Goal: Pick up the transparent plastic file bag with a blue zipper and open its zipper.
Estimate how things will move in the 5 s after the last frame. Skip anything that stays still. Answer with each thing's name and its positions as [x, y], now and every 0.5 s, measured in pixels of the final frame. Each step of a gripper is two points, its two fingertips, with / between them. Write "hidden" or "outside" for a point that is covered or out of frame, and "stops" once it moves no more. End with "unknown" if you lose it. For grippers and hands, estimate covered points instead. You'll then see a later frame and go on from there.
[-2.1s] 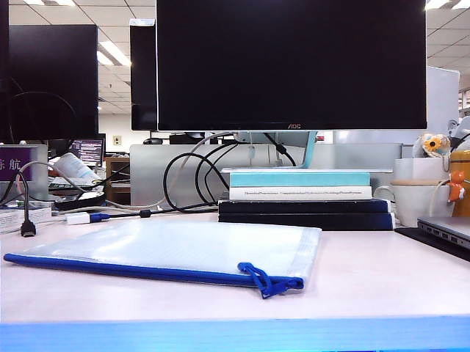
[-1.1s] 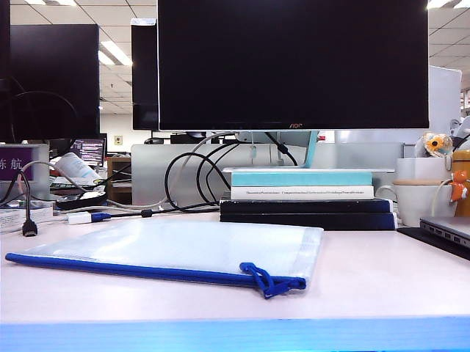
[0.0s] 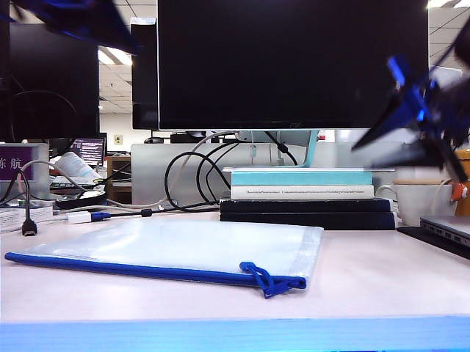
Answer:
transparent file bag with blue zipper: [191, 251] [191, 251] [191, 251] [191, 251] [191, 251] [188, 250] [180, 249] [166, 243] [158, 226] [176, 183] [190, 166]
robot's left gripper: [136, 48]/[137, 49] [170, 96]/[186, 96] [173, 98]/[188, 98] [170, 103]/[185, 104] [171, 103]/[185, 104] [170, 104]/[184, 106] [170, 104]/[184, 106] [169, 108]/[183, 110] [167, 121]/[199, 130] [227, 93]/[247, 119] [209, 50]/[234, 73]
robot's right gripper: [353, 147]/[366, 167] [343, 182]/[357, 201] [317, 218]/[345, 251] [316, 218]/[351, 259] [287, 214]/[323, 257] [286, 244]/[325, 285] [269, 259]/[291, 284] [268, 258]/[270, 261] [257, 187]/[259, 190] [251, 113]/[253, 116] [280, 71]/[282, 74]

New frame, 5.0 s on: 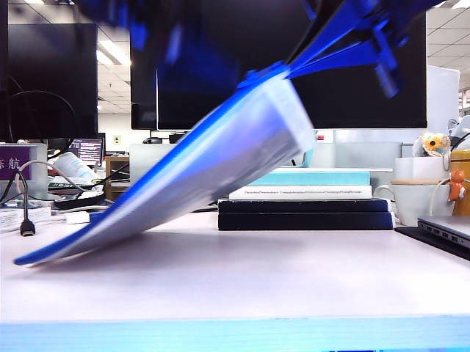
transparent file bag with blue zipper: [190, 166] [191, 231] [201, 253] [202, 256] [201, 256] [199, 255] [179, 249] [159, 230] [204, 148] [192, 137] [192, 133]
robot's left gripper: [208, 47]/[234, 70] outside outside outside outside outside outside outside/[196, 1] outside [217, 17]/[296, 1] outside
robot's right gripper: [281, 71]/[283, 74] outside [330, 60]/[361, 85] [352, 180]/[389, 213] [344, 236]/[380, 266] [321, 247]/[351, 274] [302, 254]/[308, 261] [288, 193]/[290, 195] [285, 49]/[286, 52] [257, 6]/[258, 10] [256, 0]/[257, 4]

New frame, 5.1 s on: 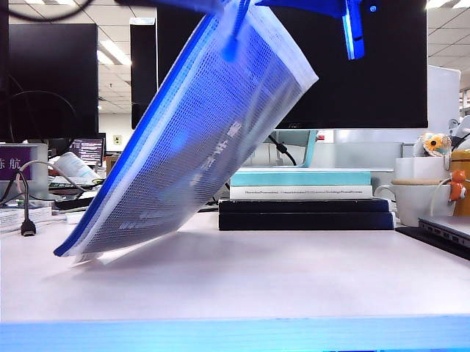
transparent file bag with blue zipper: [192, 133] [192, 129] [194, 128] [204, 122] [206, 125] [203, 135] [219, 131] [226, 128] [235, 122] [246, 118] [272, 109]
robot's left gripper: [220, 4]/outside [224, 16]/[277, 1] [262, 8]/[265, 7] [236, 25]/[239, 25] outside outside outside outside outside [204, 21]/[206, 20] [143, 78]/[144, 78]
robot's right gripper: outside/[256, 1] outside outside outside outside/[287, 1] outside outside outside/[252, 16] [250, 4]/[250, 7] outside outside

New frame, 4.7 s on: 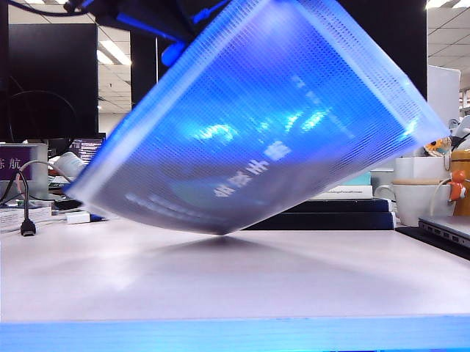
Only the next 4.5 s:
transparent file bag with blue zipper: [258, 115] [284, 103] [279, 110] [280, 151] [302, 214] [295, 269] stops
robot's left gripper: [191, 42]/[193, 41] [110, 90]/[111, 90] [79, 84]/[113, 81] [102, 57]/[147, 37] [108, 45]/[152, 18] outside outside outside outside outside
robot's right gripper: outside outside outside [309, 57]/[310, 59] [316, 31]/[337, 77] outside outside outside outside outside

